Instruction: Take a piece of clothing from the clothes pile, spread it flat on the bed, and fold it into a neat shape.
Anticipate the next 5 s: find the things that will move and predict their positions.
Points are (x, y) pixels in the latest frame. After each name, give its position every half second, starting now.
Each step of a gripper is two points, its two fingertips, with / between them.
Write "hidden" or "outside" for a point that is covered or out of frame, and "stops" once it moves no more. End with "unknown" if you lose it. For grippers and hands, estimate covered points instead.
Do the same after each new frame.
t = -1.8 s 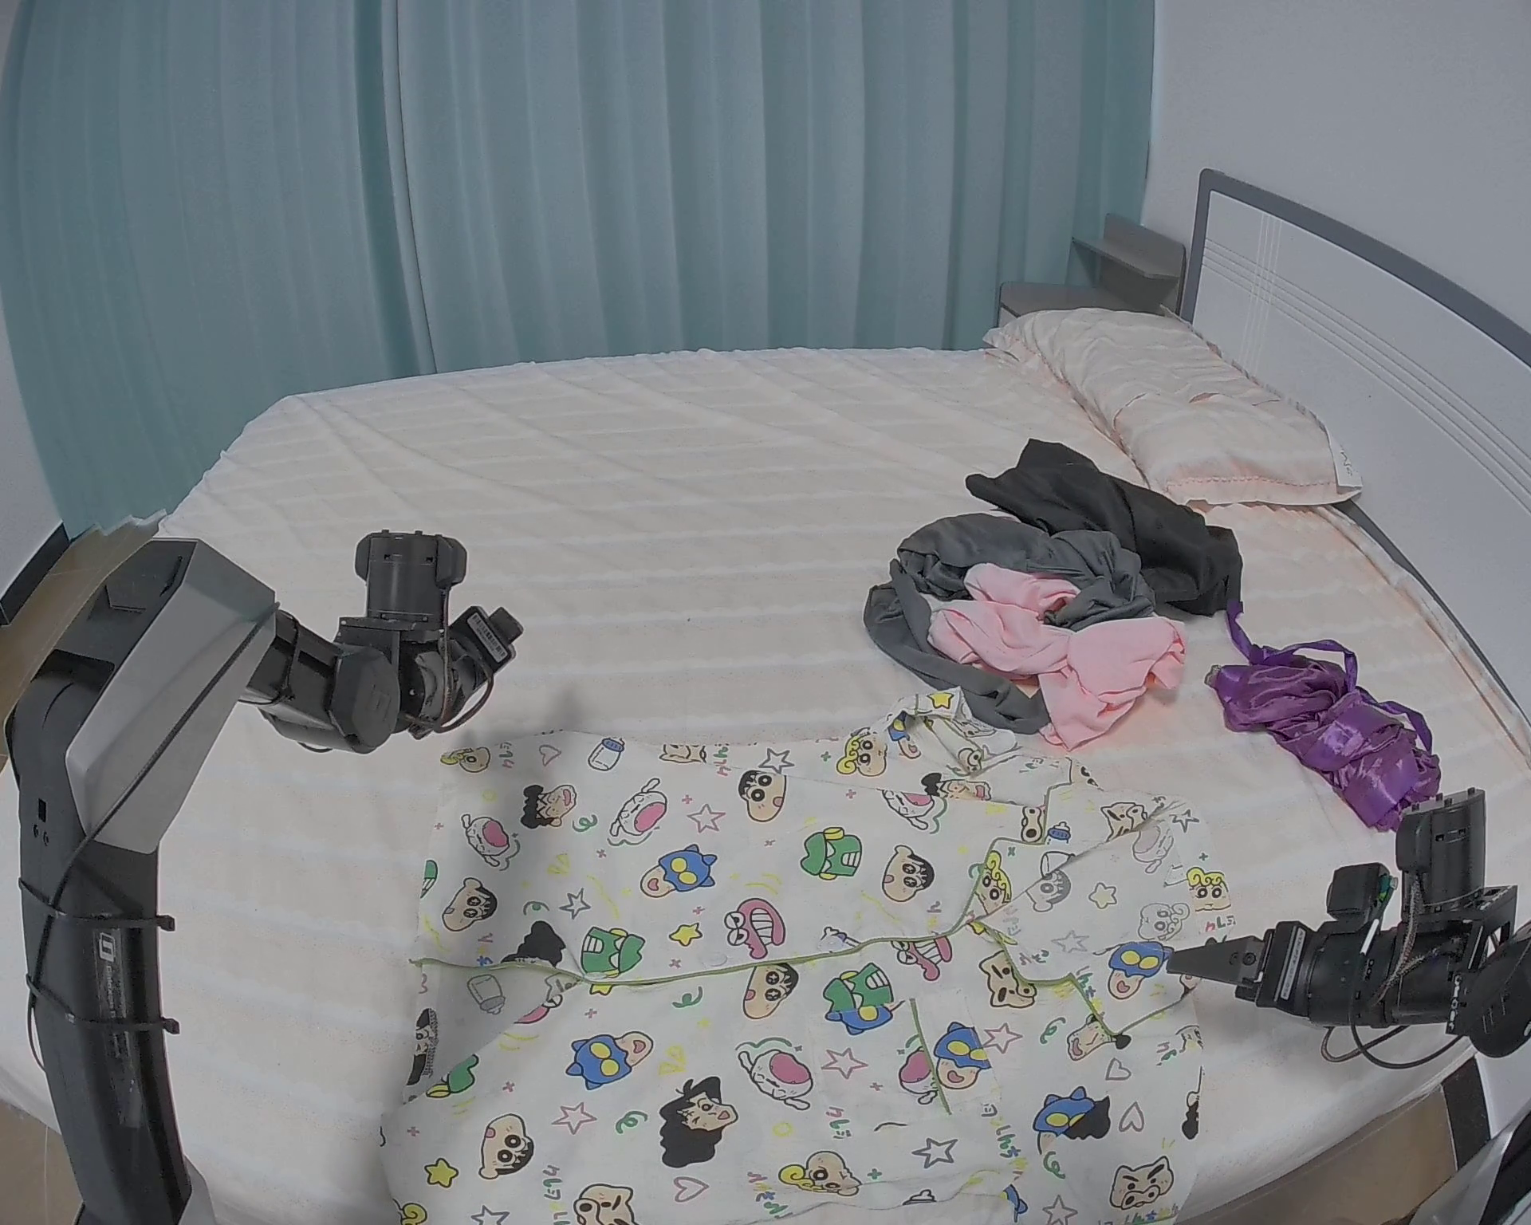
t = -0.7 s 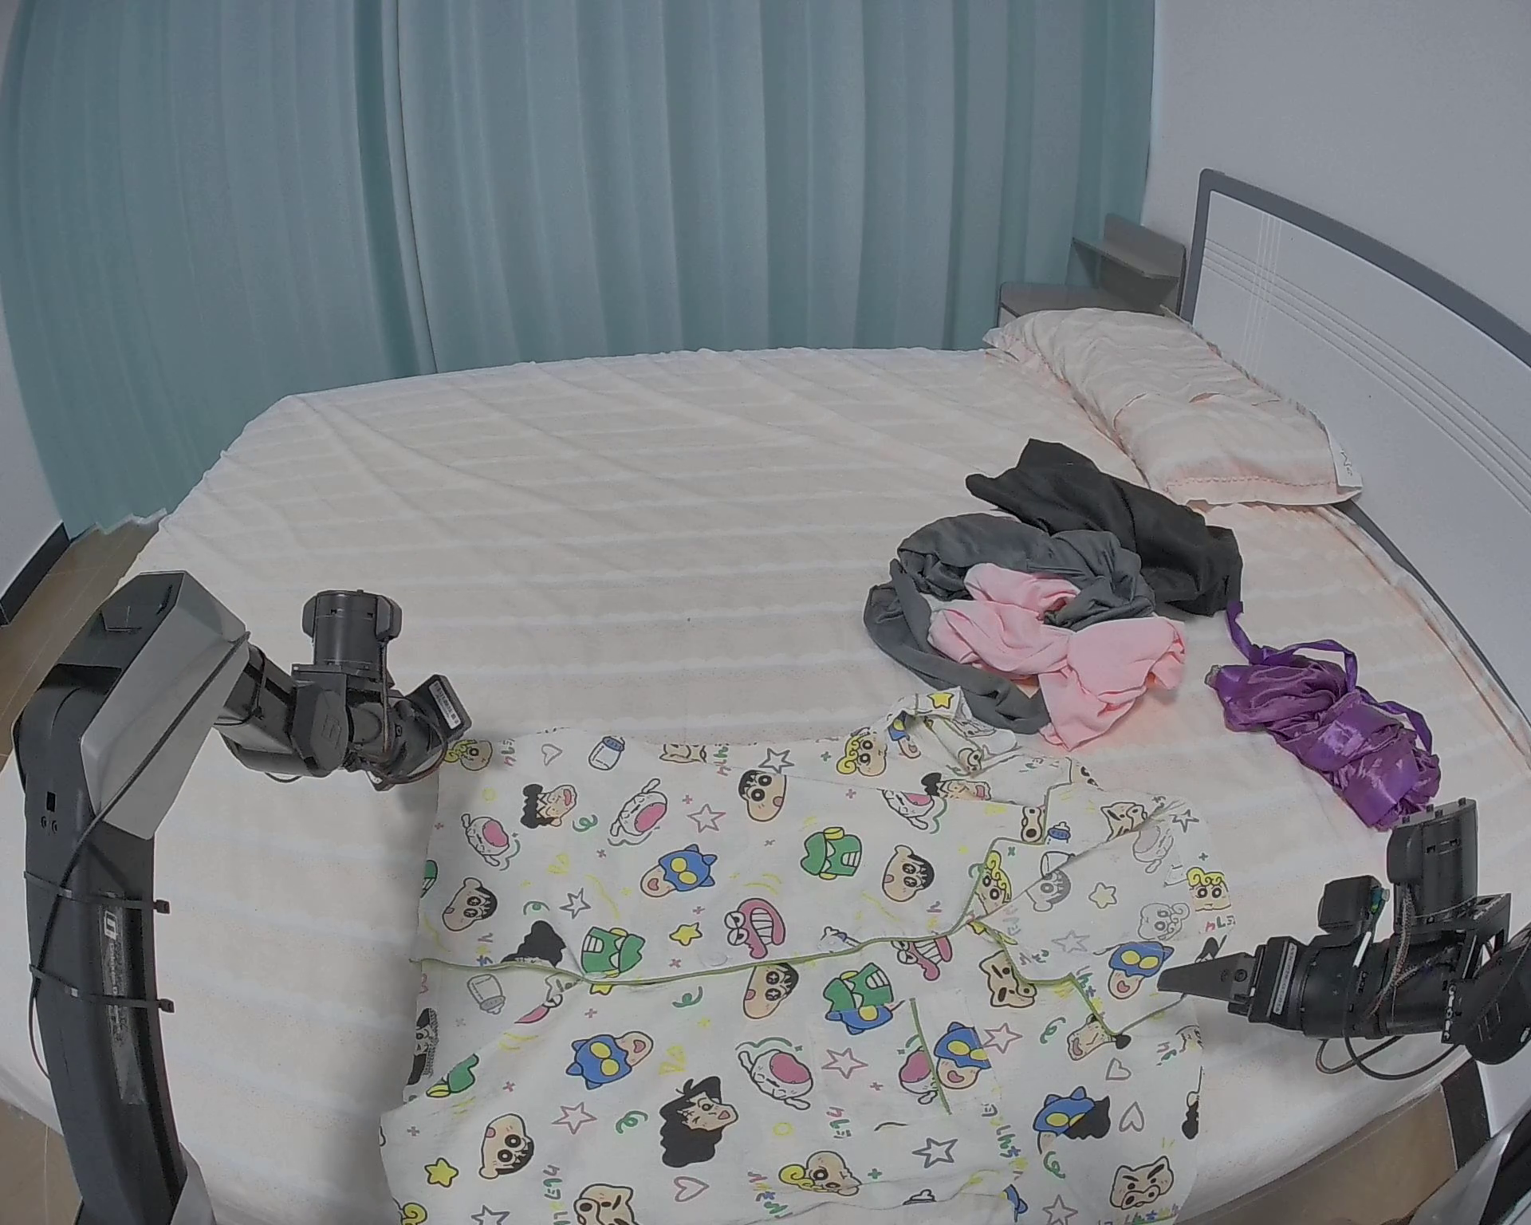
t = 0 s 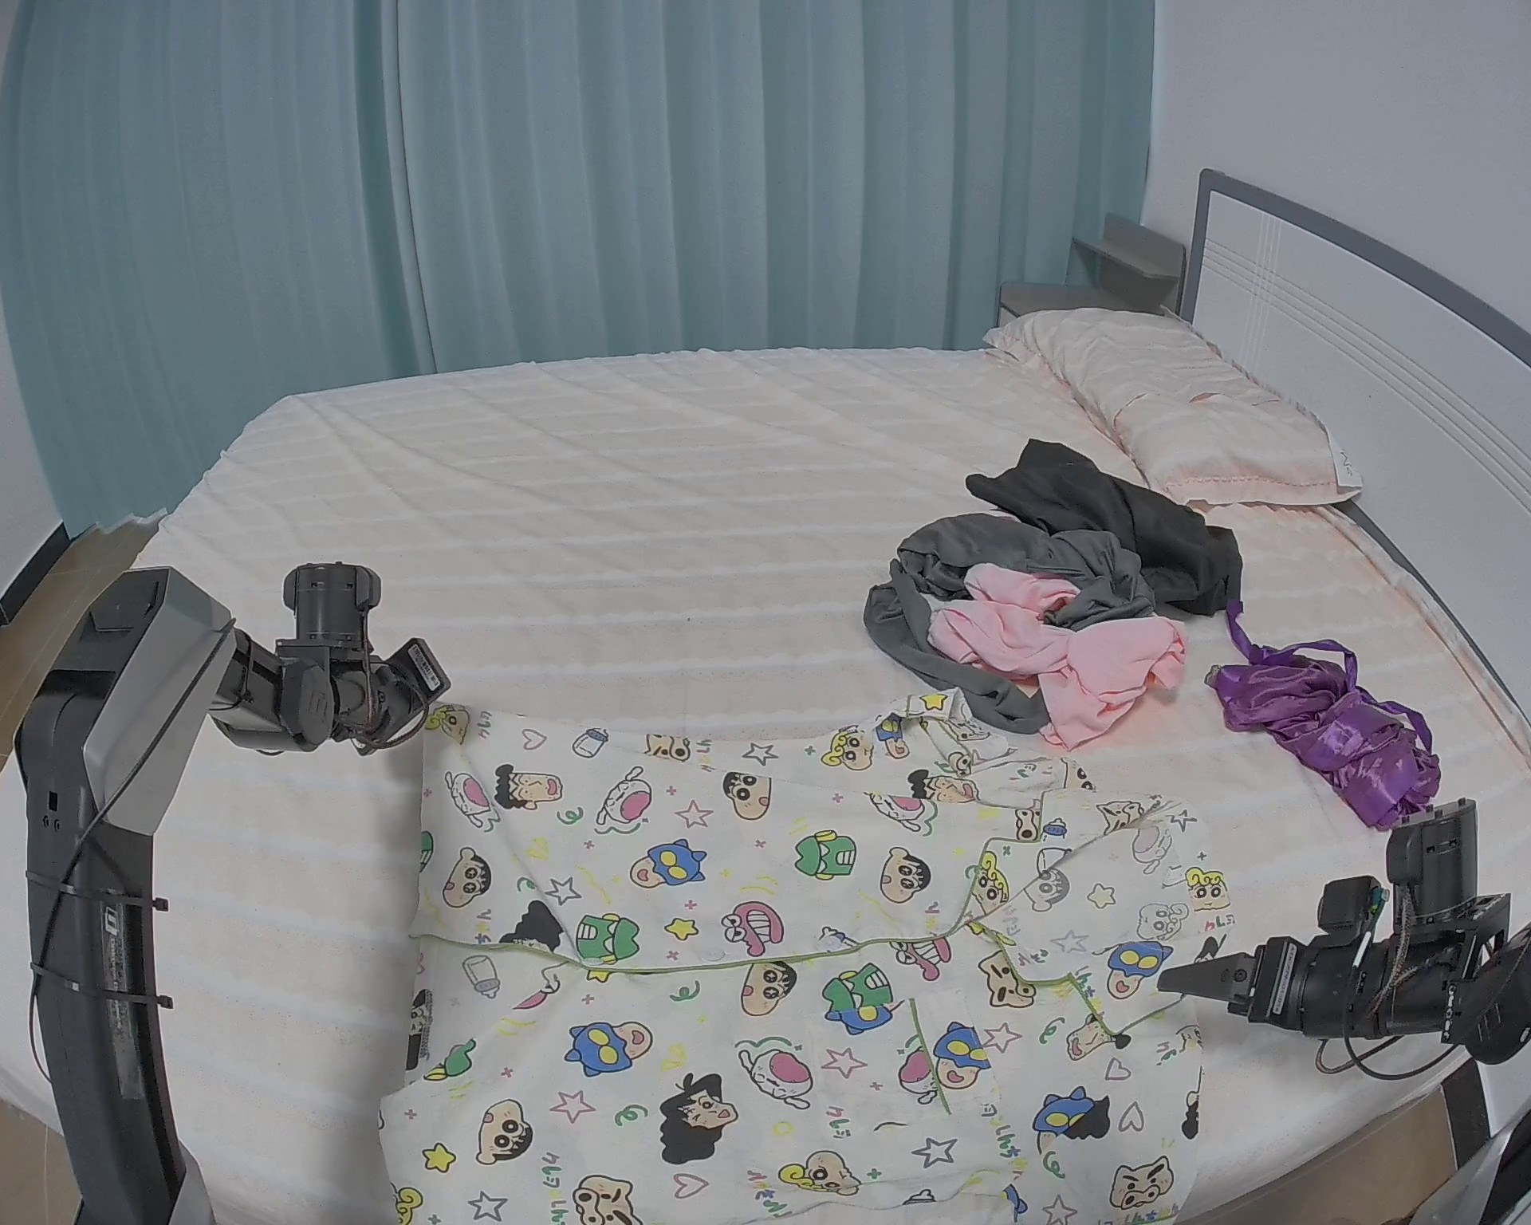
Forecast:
robot's left gripper: (427, 699)/(431, 695) (375, 744)/(442, 685) (367, 867)/(441, 800) (371, 1013)/(461, 956) (376, 1040)/(475, 1023) (381, 1058)/(481, 1045) (425, 1053)/(431, 1052) (483, 1074)/(490, 1075) (574, 1126)/(582, 1128) (546, 1131)/(682, 1163) (538, 1153)/(675, 1169)

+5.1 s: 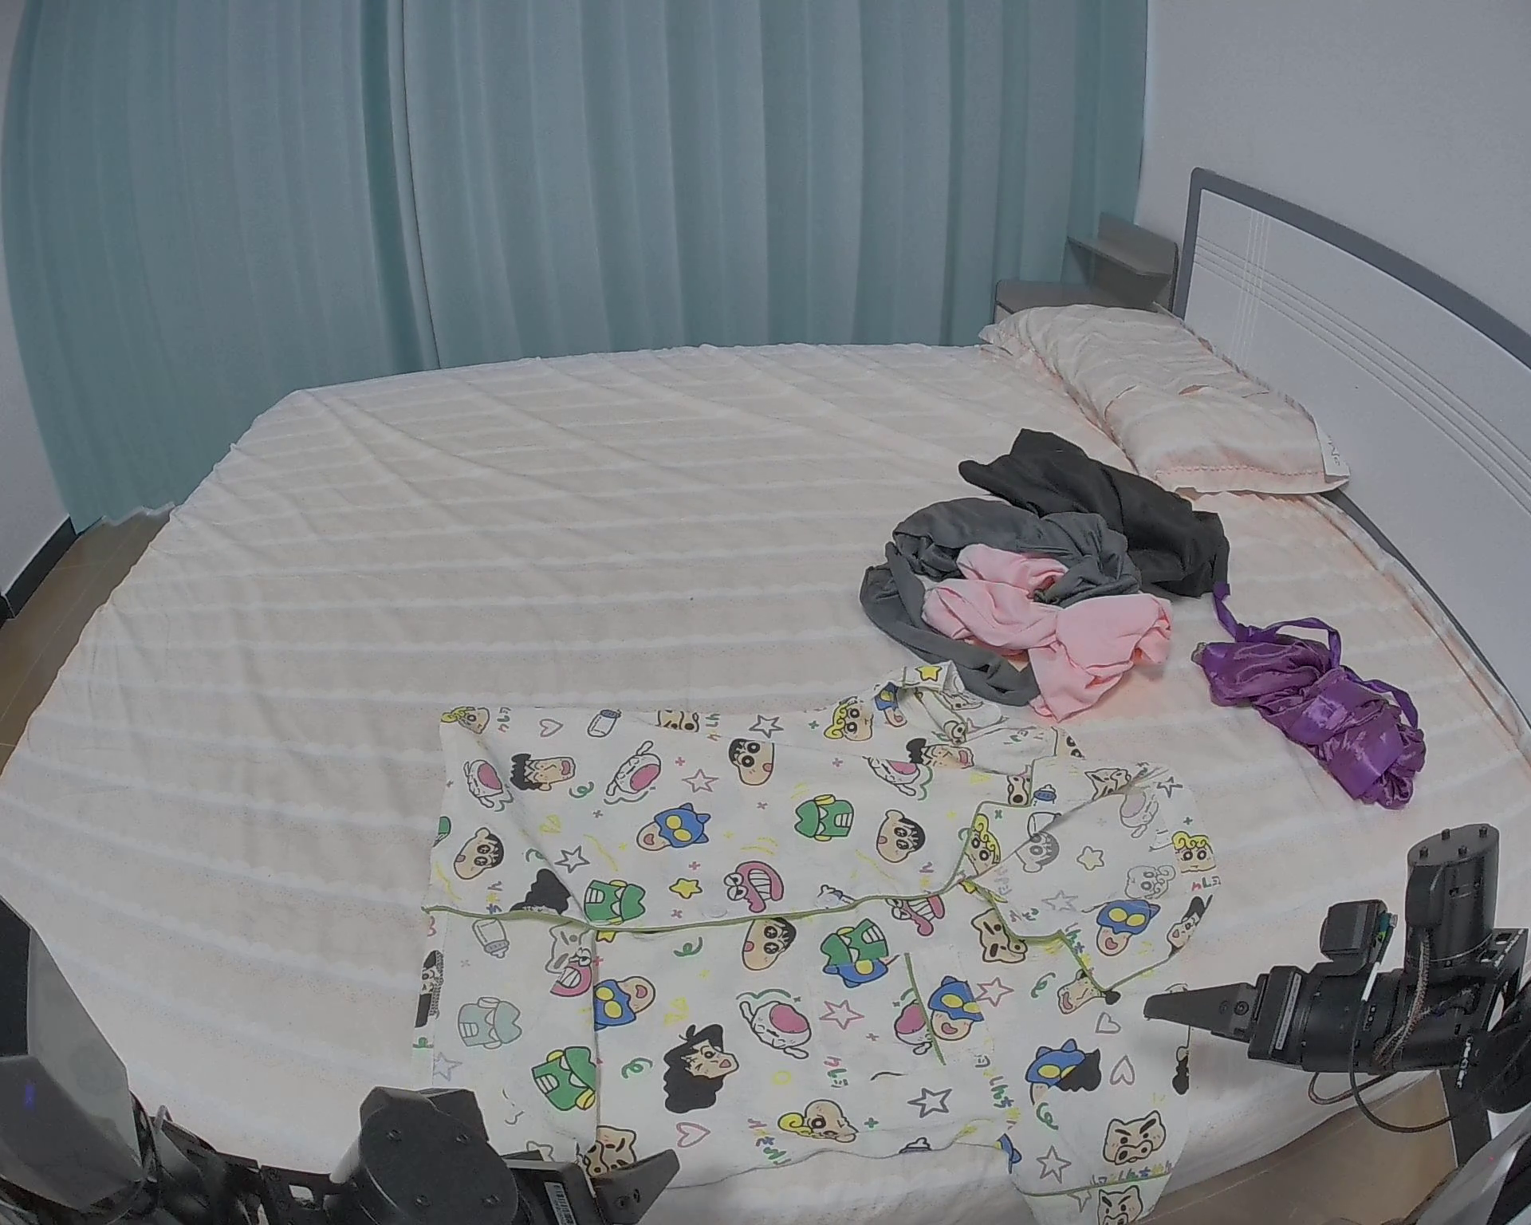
white cartoon-print shirt: (816, 950) (816, 950) (816, 950) (815, 950) (810, 950) (806, 950) (806, 950) (806, 950) (807, 967) (809, 983) (809, 983)
robot's left gripper: (536, 1155)/(668, 1158) (495, 1115)/(584, 1046) (512, 1094)/(583, 1032) (517, 1046)/(522, 1042) (410, 964)/(416, 962) (383, 957)/(389, 954) (316, 968)/(404, 918) (330, 1010)/(407, 948) (370, 1029)/(435, 954) stops
robot's right gripper: (1150, 1004)/(1215, 1025) (1150, 1004)/(1215, 1025) (1152, 1002)/(1216, 1023) (1152, 1002)/(1216, 1023) (1156, 996)/(1219, 1018) (1157, 994)/(1220, 1015) (1158, 993)/(1221, 1014) (1162, 979)/(1223, 1001) (1150, 848)/(1205, 901) (1033, 723)/(1099, 797) (924, 672)/(996, 743)

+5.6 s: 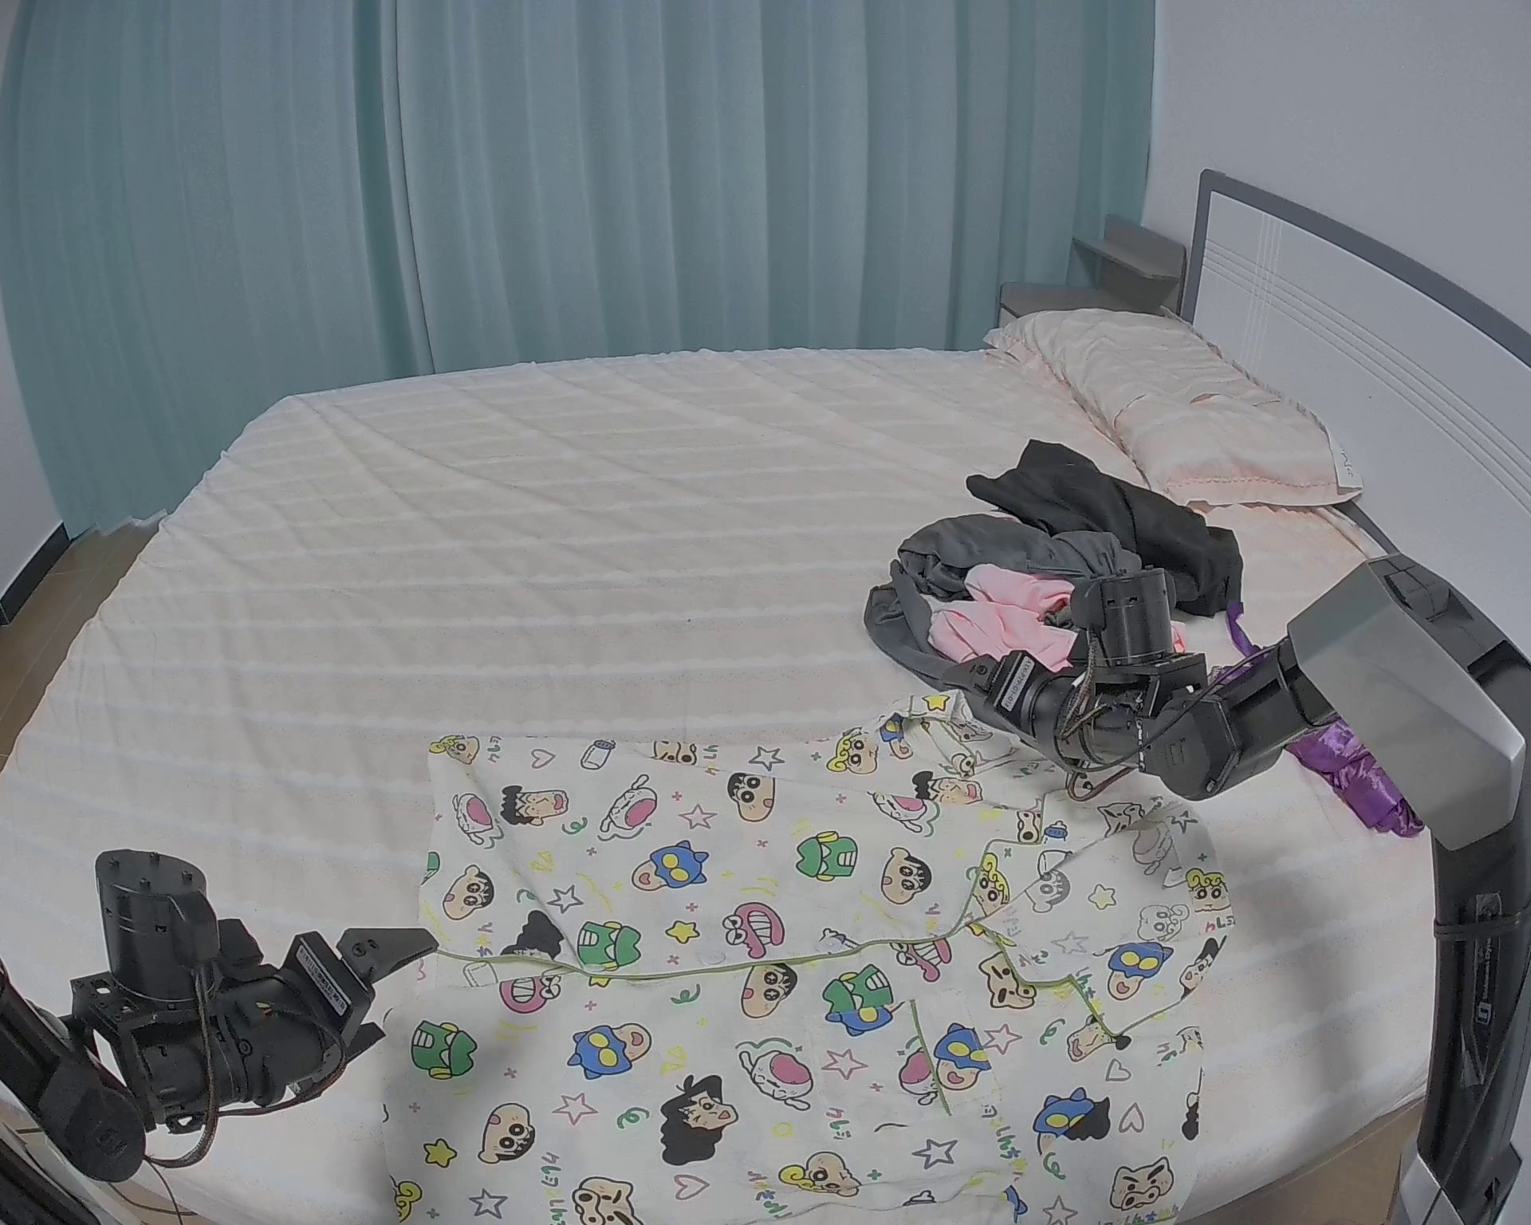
white cartoon-print shirt: (809, 983) (809, 982) (814, 970) (817, 964) (816, 967) (816, 967) (816, 967) (816, 966) (818, 962) (818, 964) (817, 948)
robot's left gripper: (377, 1029)/(431, 943) (378, 1029)/(431, 942) (377, 1029)/(431, 942) (378, 1029)/(431, 942) (380, 1030)/(433, 943) (382, 1036)/(436, 949) (383, 1037)/(437, 950) (387, 1040)/(442, 954) (387, 1040)/(442, 954) (387, 1039)/(440, 951) (397, 1068)/(456, 985)
robot's right gripper: (952, 679)/(1027, 735) (963, 724)/(996, 743) (1003, 620)/(1008, 623) (1011, 586)/(1029, 595) (1008, 626)/(1087, 655) (1047, 714)/(1123, 724) (1024, 735)/(1099, 742) (1051, 729)/(1056, 729) (1062, 700)/(1066, 701) (1045, 709)/(1119, 727) (1119, 728)/(1192, 761)

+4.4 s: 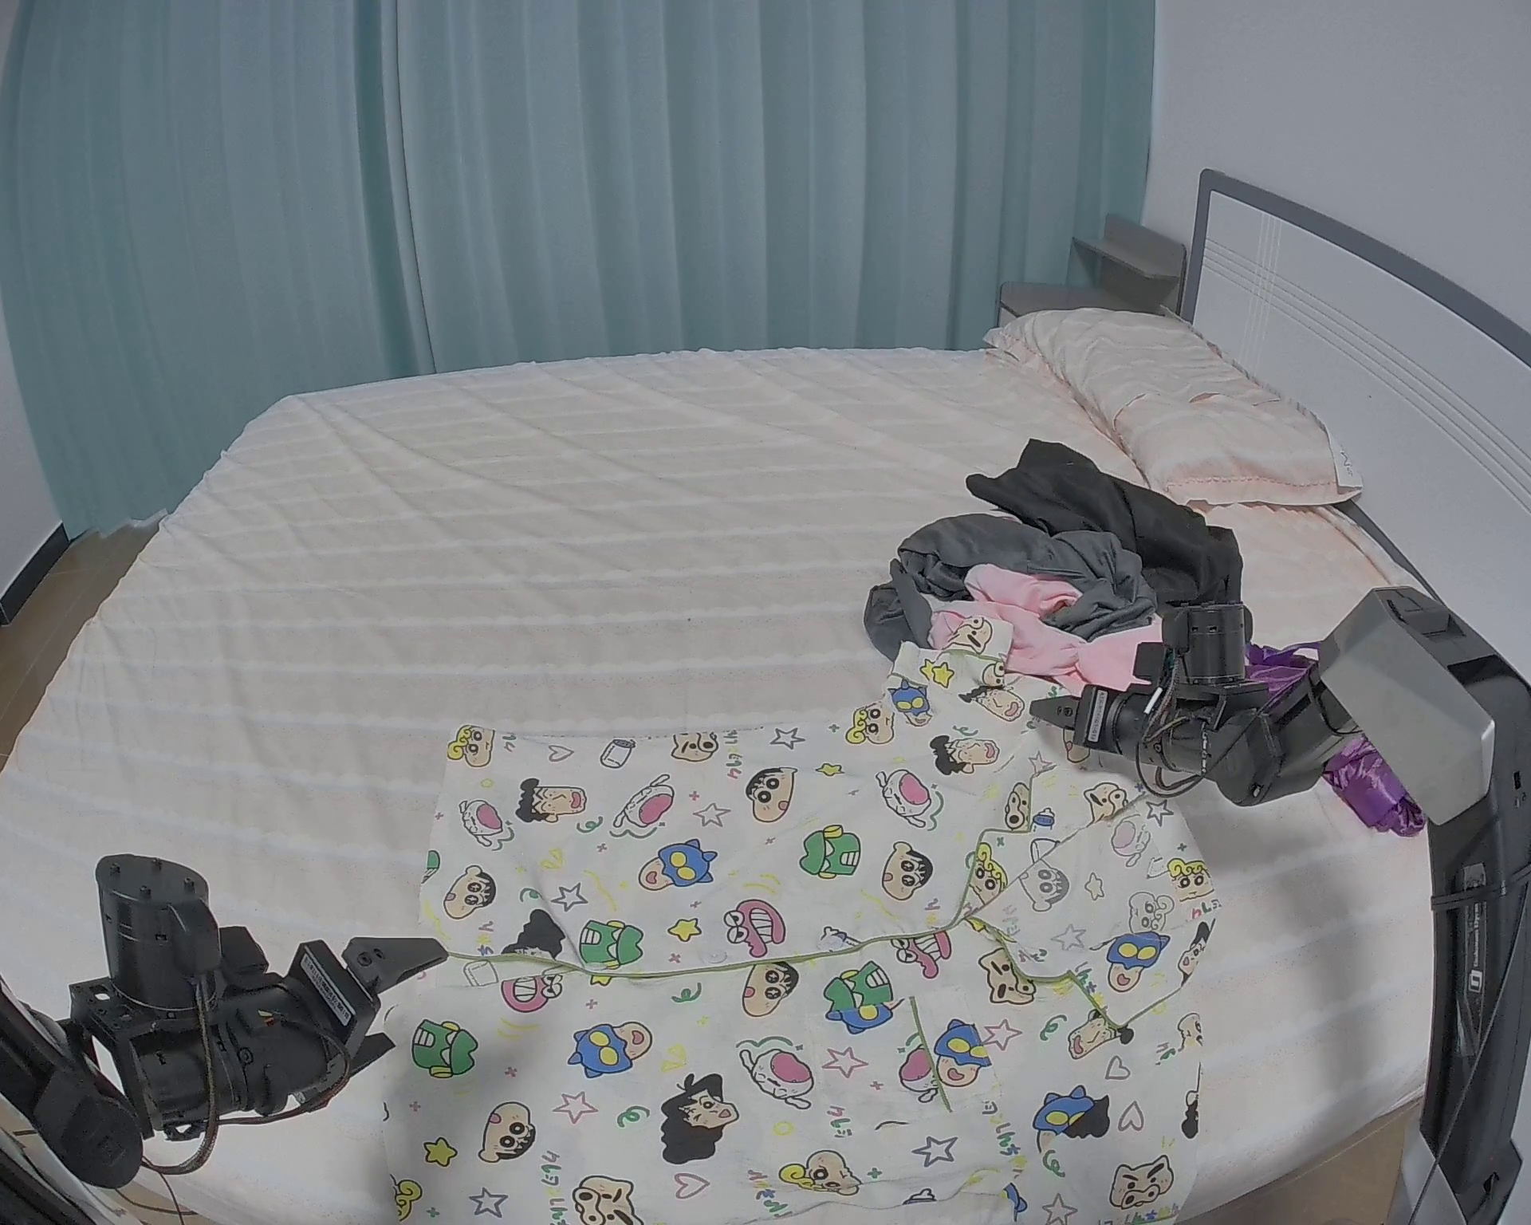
white cartoon-print shirt: (818, 964) (818, 962) (813, 892) (813, 877) (813, 869) (813, 869) (813, 869) (813, 865) (810, 856) (808, 851) (806, 840)
robot's left gripper: (387, 1040)/(441, 953) (395, 1060)/(453, 976) (399, 1103)/(466, 1027) (407, 1161)/(503, 1112) (420, 1150)/(516, 1099) (431, 1132)/(520, 1072) (449, 1099)/(474, 1080) (432, 1051)/(437, 1047) (385, 1024)/(390, 1019) stops
robot's right gripper: (1040, 707)/(1106, 722) (1106, 707)/(1180, 735) (1169, 824)/(1232, 887) (1198, 910)/(1255, 972) (1192, 929)/(1250, 989) (1190, 931)/(1249, 990) (1186, 934)/(1245, 993) (1151, 933)/(1218, 981) (1104, 913)/(1177, 953) (1131, 866)/(1134, 868) (1114, 828)/(1127, 835)

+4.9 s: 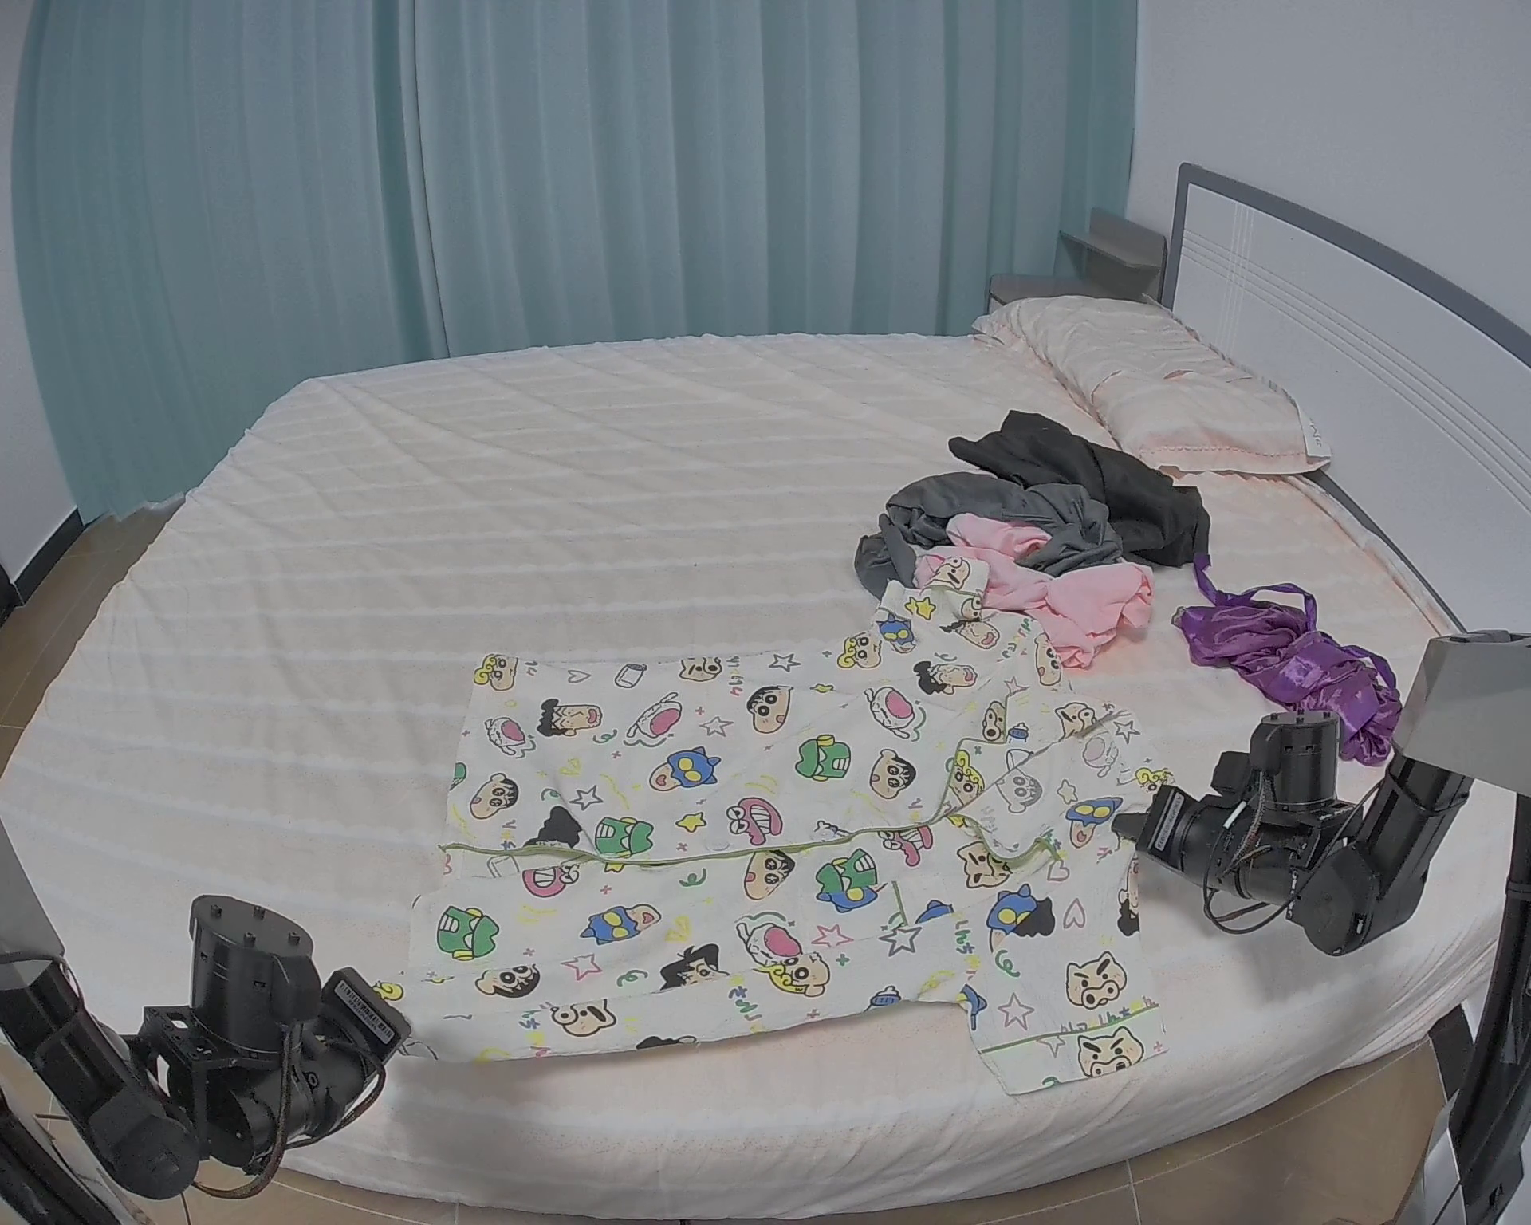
white cartoon-print shirt: (806, 840) (807, 842) (808, 844) (809, 845) (810, 846) (813, 855) (818, 874) (817, 906) (817, 932) (818, 932) (815, 907)
robot's left gripper: (391, 1023)/(395, 1018) (400, 1027)/(405, 1022) (402, 1028)/(407, 1023) (407, 1031)/(411, 1025) (406, 1030)/(411, 1024) (403, 1025)/(408, 1020) (410, 1093)/(417, 1090) (401, 1138)/(409, 1136) (396, 1178)/(404, 1178) (396, 1166)/(403, 1165) (410, 1054)/(417, 1051)
robot's right gripper: (1119, 820)/(1123, 822) (1142, 828)/(1202, 871) (1135, 973)/(1200, 998) (1114, 998)/(1180, 1019) (1120, 1029)/(1141, 1034) (1153, 1070)/(1157, 1071) (1202, 1112)/(1207, 1112) (1213, 1147)/(1218, 1146) (1215, 1182)/(1220, 1181) (1216, 1162)/(1220, 1160) (1234, 1015)/(1239, 1015)

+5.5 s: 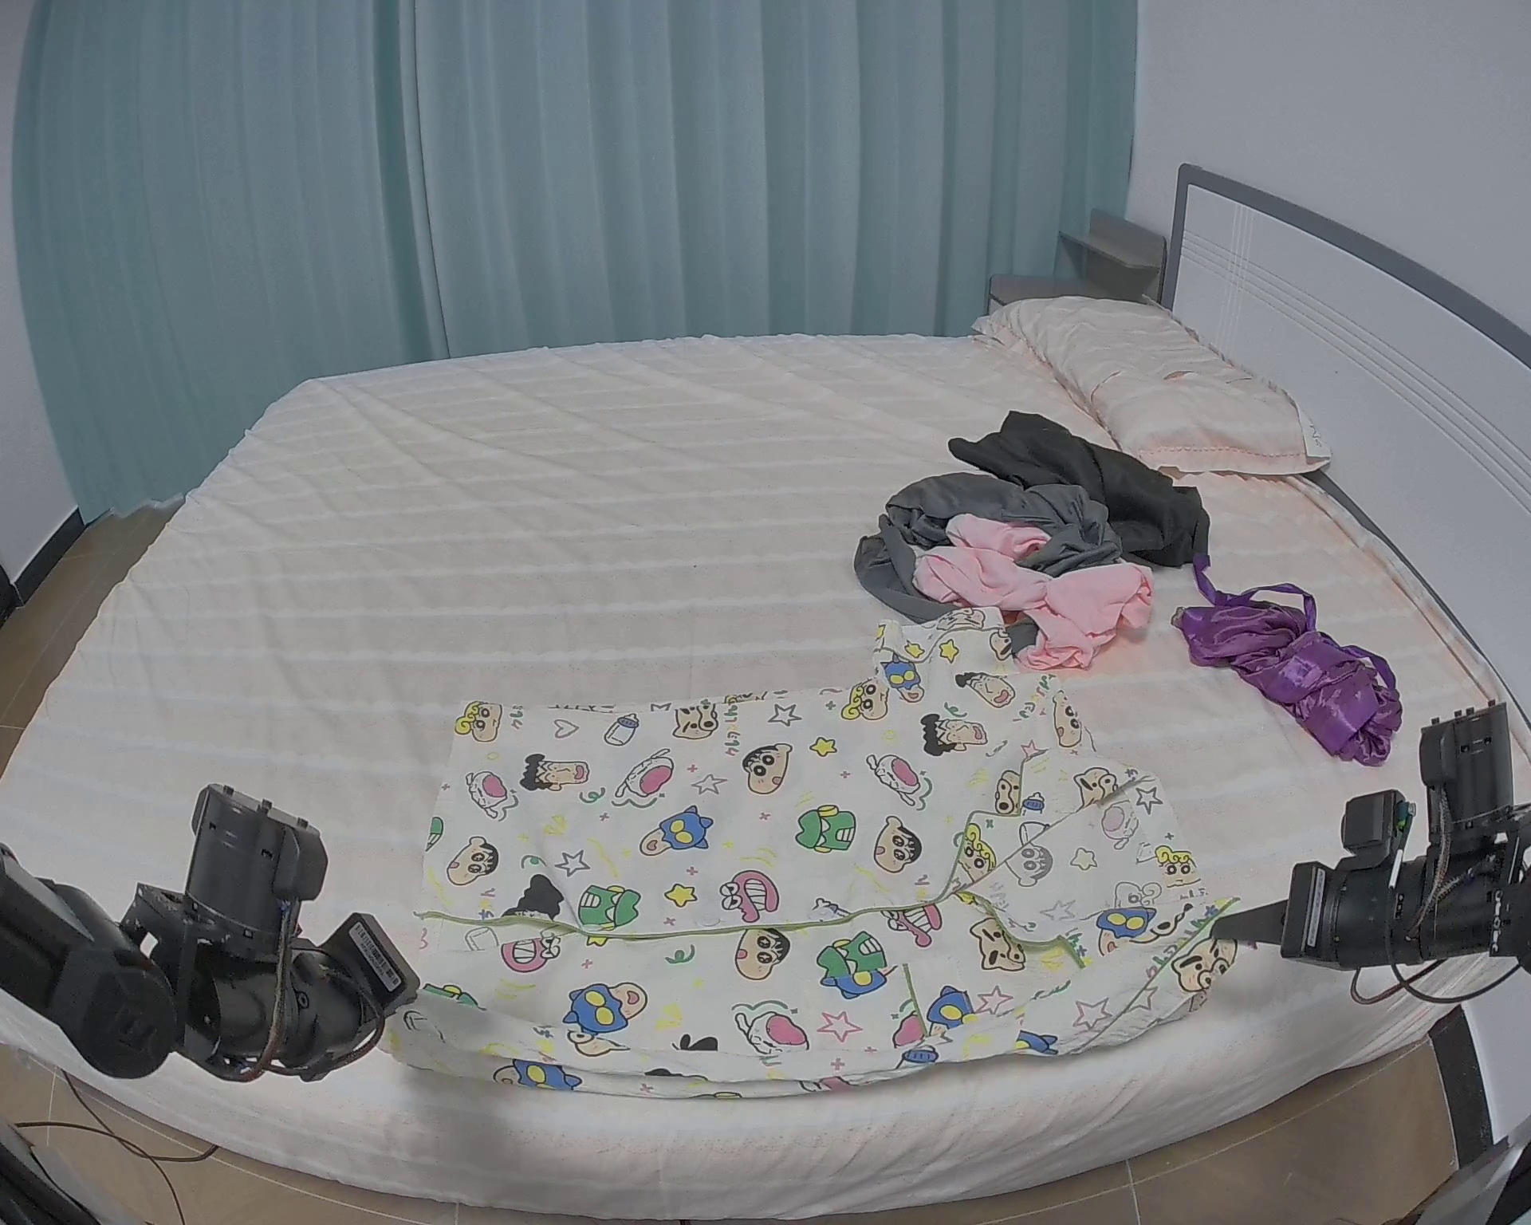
robot's left gripper: (405, 999)/(410, 994) (415, 943)/(420, 936) (434, 880)/(438, 873) (440, 885)/(444, 879) (442, 889)/(460, 854) (392, 912)/(434, 801) (361, 927)/(398, 805) stops
robot's right gripper: (1218, 927)/(1222, 928) (1199, 852)/(1203, 855) (1172, 821)/(1176, 824) (1153, 784)/(1157, 788) (1133, 779)/(1151, 801) (1118, 743)/(1164, 838) (1077, 771)/(1134, 854) (1075, 797)/(1117, 853) (1110, 806)/(1114, 811) (1089, 795)/(1135, 848) (1091, 776)/(1149, 847)

